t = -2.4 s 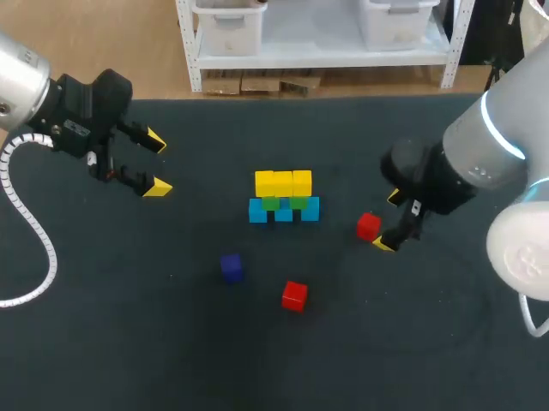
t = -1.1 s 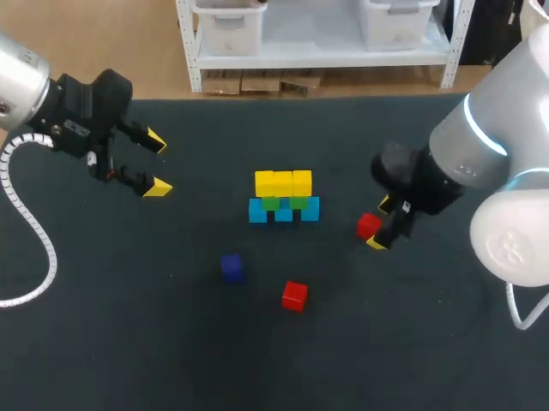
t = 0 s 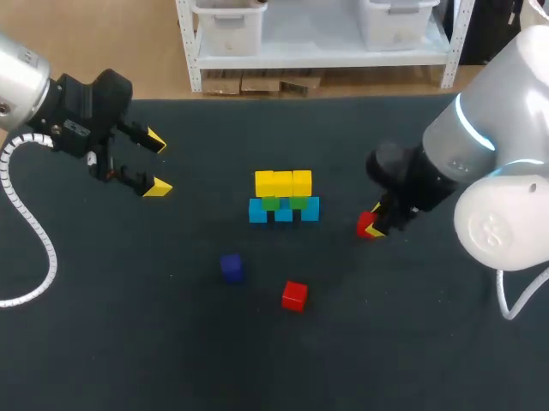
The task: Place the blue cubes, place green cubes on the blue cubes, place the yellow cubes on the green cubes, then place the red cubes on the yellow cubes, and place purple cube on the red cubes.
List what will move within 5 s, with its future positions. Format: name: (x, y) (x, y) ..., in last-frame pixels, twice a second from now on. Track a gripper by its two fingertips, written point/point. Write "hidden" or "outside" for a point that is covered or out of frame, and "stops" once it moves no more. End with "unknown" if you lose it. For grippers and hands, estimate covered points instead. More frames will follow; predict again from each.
red cube: (368, 225) (369, 202) (370, 178) (340, 164) (310, 164) (300, 168) (295, 169) stops
robot's right gripper: (372, 231)/(377, 218) (370, 227)/(373, 213) (377, 184)/(373, 169) (348, 169)/(345, 155) (317, 168)/(314, 155) (307, 172)/(305, 159) (302, 174)/(300, 160) stops

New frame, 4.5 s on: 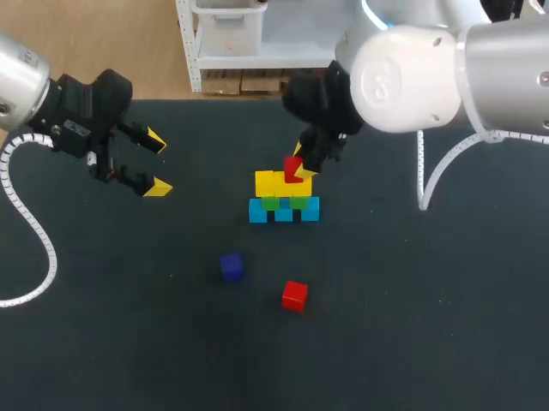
robot's left gripper: (161, 148)/(166, 188) (161, 148)/(166, 188) (161, 148)/(166, 188) (161, 148)/(166, 188) (161, 148)/(166, 188) (161, 148)/(166, 188) (174, 164)/(172, 208) (228, 203)/(214, 251) (246, 236)/(237, 287) (276, 258)/(263, 312) (292, 264)/(273, 313)
robot's right gripper: (300, 175)/(299, 162) (300, 175)/(299, 161) (300, 176)/(298, 156) (325, 170)/(322, 131) (391, 185)/(381, 142) (428, 200)/(410, 155) (431, 203)/(413, 157) stops

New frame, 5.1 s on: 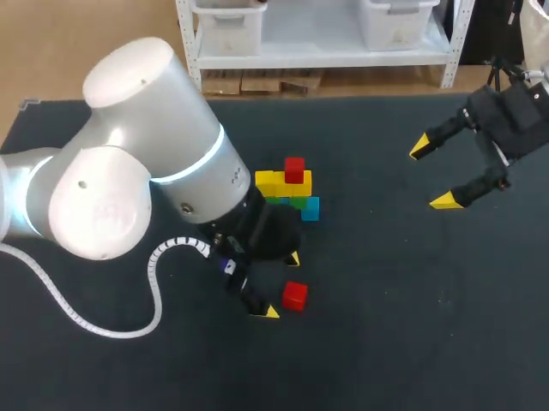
red cube: (294, 296) (294, 296) (291, 290) (273, 253) (251, 203) (256, 176) (264, 170) (270, 168) stops
robot's left gripper: (293, 264)/(274, 313) (302, 269)/(284, 315) (297, 283)/(292, 299) (271, 241)/(268, 257) (251, 187)/(250, 202) (257, 164)/(257, 179) (265, 156)/(265, 170) (270, 156)/(269, 170) stops

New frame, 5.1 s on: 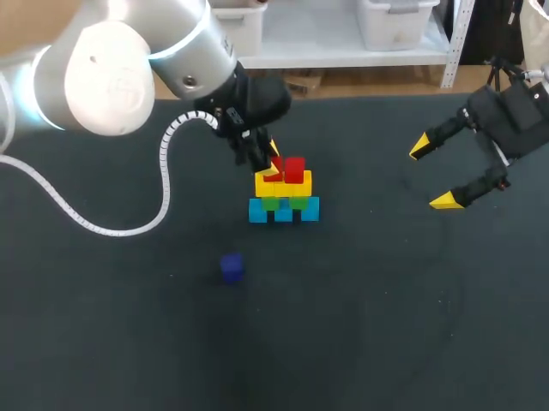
robot's left gripper: (273, 157)/(272, 171) (273, 157)/(272, 171) (273, 156)/(273, 170) (274, 157)/(273, 171) (274, 158)/(273, 171) (274, 158)/(274, 172) (275, 153)/(274, 175) (265, 126)/(265, 168) (231, 159)/(234, 203) (225, 214)/(227, 261) (223, 237)/(227, 283)

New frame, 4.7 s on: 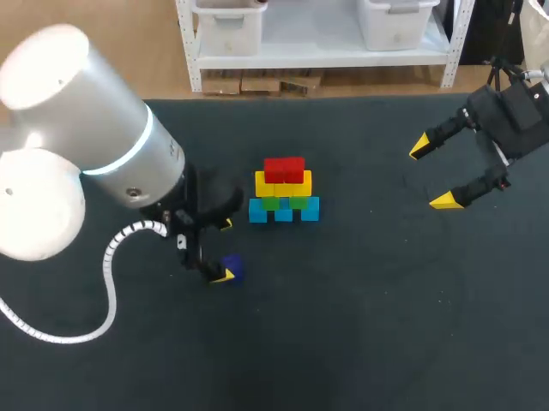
purple cube: (232, 268) (232, 269) (232, 270) (233, 252) (240, 199) (273, 165) (283, 154) stops
robot's left gripper: (226, 227)/(227, 274) (225, 239)/(230, 285) (227, 258)/(230, 277) (231, 242)/(231, 258) (240, 186)/(237, 203) (271, 152)/(268, 169) (282, 141)/(280, 156) stops

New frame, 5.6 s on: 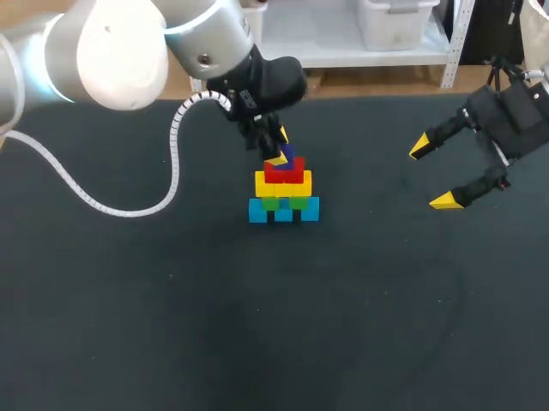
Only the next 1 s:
robot's left gripper: (282, 144)/(281, 160) (284, 119)/(284, 152) (234, 101)/(241, 144)

